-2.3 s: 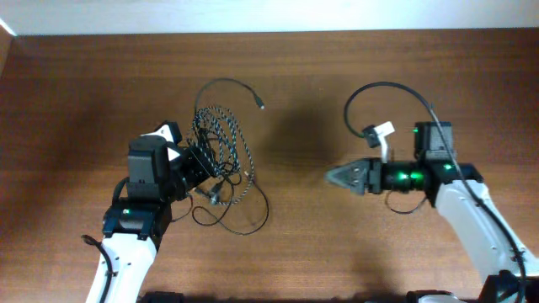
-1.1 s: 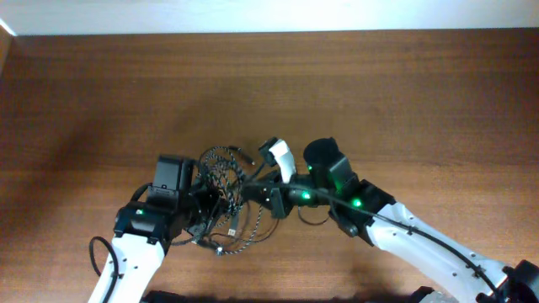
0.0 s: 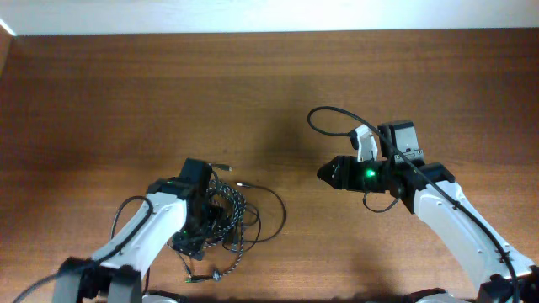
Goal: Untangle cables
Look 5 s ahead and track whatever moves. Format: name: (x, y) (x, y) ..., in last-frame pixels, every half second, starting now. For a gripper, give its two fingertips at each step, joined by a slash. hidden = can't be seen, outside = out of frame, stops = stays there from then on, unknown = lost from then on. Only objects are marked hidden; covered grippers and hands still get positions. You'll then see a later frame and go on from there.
black-and-white braided cable: (222, 222) (228, 198) (217, 151) (226, 165) (211, 188) (191, 204) (173, 210) (172, 210) (170, 198) (205, 177) (220, 177)
thin black cable: (243, 218) (239, 207) (224, 177) (234, 187) (272, 174) (295, 169) (291, 172) (284, 170) (283, 168) (290, 160) (307, 165)
robot's left gripper: (201, 254)/(214, 227) (194, 190)/(195, 190) (199, 170)/(199, 169) (217, 183)/(218, 182) (183, 203)/(190, 197) (165, 213)/(173, 200) (157, 191)/(157, 191) (150, 211)/(161, 194) (134, 218)/(171, 199) (173, 178)/(173, 177) (202, 186)/(236, 170)
robot's right gripper: (319, 173)/(334, 176) (315, 177)/(332, 180) (259, 198)/(268, 186) (243, 190)/(249, 184) (297, 142)/(297, 142) (417, 147)/(417, 147) (420, 139)/(435, 161) (388, 138)/(408, 157) stops

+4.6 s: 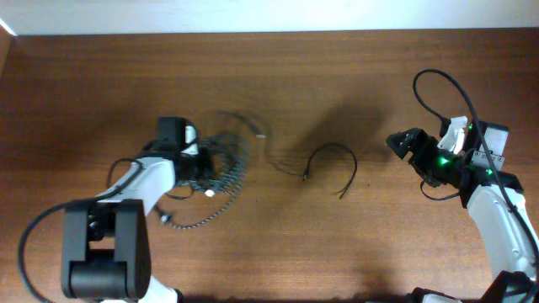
black-and-white braided cable: (217, 171) (220, 179) (222, 185) (222, 185) (223, 182) (223, 179) (224, 176) (240, 195) (311, 175) (321, 158) (308, 146)
thin black cable: (293, 158) (310, 166) (324, 173) (323, 171) (314, 166) (306, 160) (298, 154) (274, 158) (297, 150) (306, 141) (302, 134)
robot's left gripper: (206, 170)/(206, 170) (195, 178)/(228, 158) (184, 155)/(224, 166) (207, 172)/(209, 173) (193, 155)/(193, 155) (200, 179)/(201, 179) (205, 178)/(206, 178) (215, 188)/(216, 189) (208, 202)/(210, 203) (164, 204)/(202, 180) (214, 179)/(246, 174)
robot's right gripper: (389, 139)/(409, 159) (390, 140)/(411, 159) (390, 140)/(411, 159) (390, 140)/(411, 159) (324, 154)/(346, 154) (269, 184)/(273, 166) (257, 191)/(263, 174) (258, 160)/(266, 155) (339, 124)/(339, 124) (356, 96)/(356, 96) (333, 41)/(333, 41)

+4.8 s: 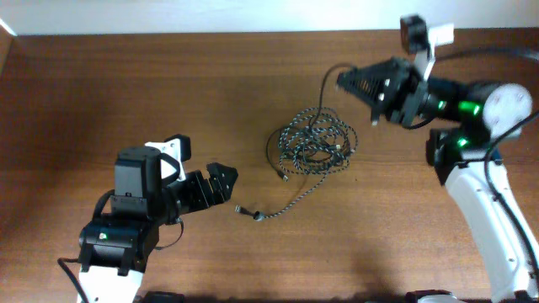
black-and-white braided cable: (315, 150) (296, 140) (284, 134) (278, 141) (212, 158) (203, 163) (207, 150) (212, 159) (216, 170) (213, 172) (217, 168)
thin black cable: (307, 136) (293, 130) (282, 125) (281, 127) (276, 136) (275, 155) (270, 155) (265, 159) (268, 163) (274, 166) (274, 164)
robot's left gripper: (201, 183)/(236, 172) (243, 166)/(276, 165) (260, 152)/(286, 154) (286, 150)/(286, 150) (186, 179)/(186, 179) (184, 178)/(184, 178) (174, 169)/(174, 169) (198, 174)/(198, 174) (206, 181)/(206, 181) (200, 185)/(200, 185) (181, 177)/(181, 177)
robot's right gripper: (340, 76)/(339, 76) (299, 36)/(299, 36) (269, 51)/(269, 51) (268, 58)/(268, 58) (410, 30)/(410, 30) (414, 30)/(434, 45) (238, 140)/(255, 134) (205, 166)/(218, 153) (220, 146)/(230, 136) (234, 136)/(234, 136) (444, 61)/(447, 61)

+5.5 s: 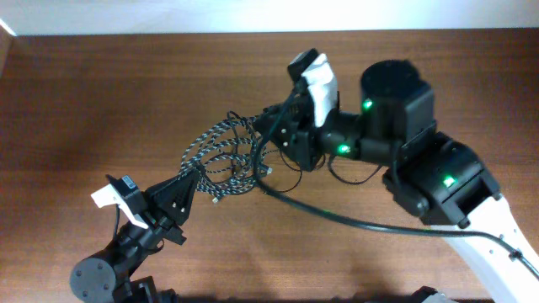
black-and-white braided cable: (227, 158) (227, 157) (225, 160) (232, 158) (244, 162) (248, 170) (239, 165) (222, 155) (221, 164) (223, 185) (219, 185)
thin black cable: (271, 160) (268, 161) (265, 162) (270, 156) (274, 157) (273, 163) (266, 163) (255, 161) (258, 167) (273, 189) (271, 189)
robot's left gripper: (196, 172)/(196, 172) (196, 171)/(196, 171) (198, 173)/(198, 173) (205, 182)/(205, 182) (174, 164)/(174, 164) (211, 191)/(211, 191) (211, 191)/(211, 191) (187, 165)/(187, 165) (201, 180)/(201, 180) (156, 207)/(159, 199) (160, 208)/(188, 190)
robot's right gripper: (256, 121)/(265, 112) (252, 152)/(263, 149) (240, 152)/(249, 152) (244, 149)/(244, 149) (409, 84)/(409, 84) (312, 136)/(326, 133) (265, 216)/(269, 198) (268, 167)/(289, 151) (319, 119)/(319, 119) (482, 102)/(482, 102) (455, 107)/(460, 111)

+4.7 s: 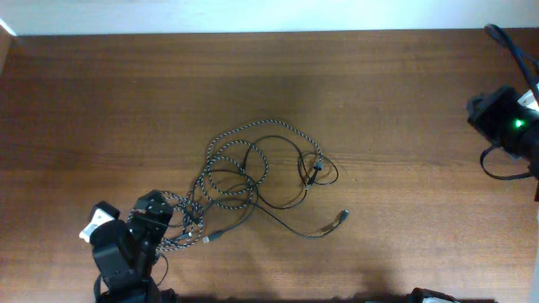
black-and-white braided cable: (219, 185) (219, 185) (219, 156) (215, 146) (213, 149) (222, 156) (224, 164) (213, 171) (212, 167) (208, 168) (215, 147)
thin black cable: (271, 189) (271, 189) (269, 178) (263, 179) (259, 177) (260, 181) (258, 190) (250, 194) (250, 191) (250, 189) (256, 176)
robot's left gripper: (142, 218)/(154, 194) (148, 208)/(181, 183) (180, 198)/(180, 198) (193, 151)/(193, 151) (203, 149)/(203, 149) (230, 157)/(233, 158) (222, 161)/(222, 161) (185, 156)/(185, 156) (170, 149)/(169, 149) (168, 150)/(167, 149) (166, 156)/(166, 155)
robot's right gripper: (472, 101)/(476, 105) (453, 112)/(458, 117) (449, 120)/(455, 126) (339, 143)/(349, 140) (252, 173)/(256, 160) (244, 174)/(244, 174) (265, 162)/(271, 153) (254, 174)/(264, 170) (229, 181)/(239, 171) (193, 162)/(206, 147) (311, 125)/(311, 125)

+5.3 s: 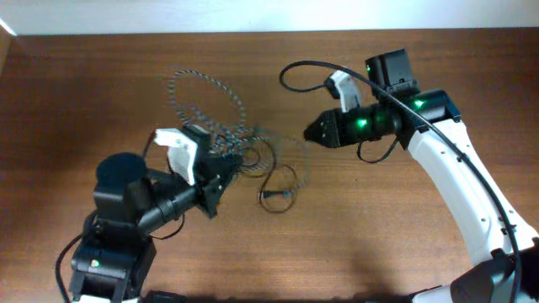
black-and-white braided cable: (221, 130) (236, 138) (234, 138) (228, 139) (249, 141) (280, 144) (264, 151) (247, 157) (240, 160) stops
thin black cable: (261, 166) (264, 173) (264, 173) (264, 173) (277, 171) (291, 171) (274, 179) (258, 186) (250, 189) stops
robot's left gripper: (240, 157)/(241, 157) (249, 165)/(249, 165) (249, 165)/(249, 166) (249, 165)/(249, 166) (247, 168)/(247, 168) (224, 169)/(225, 169) (224, 146)/(224, 146) (224, 163)/(225, 163) stops
robot's right gripper: (305, 135)/(311, 133) (267, 167)/(273, 164) (243, 151)/(251, 152) (244, 143)/(251, 146) (262, 127)/(262, 127) (405, 90)/(405, 90) (447, 92)/(451, 100) (316, 152)/(324, 151) (245, 172)/(247, 152) (228, 176)/(228, 158) (221, 168)/(222, 154)

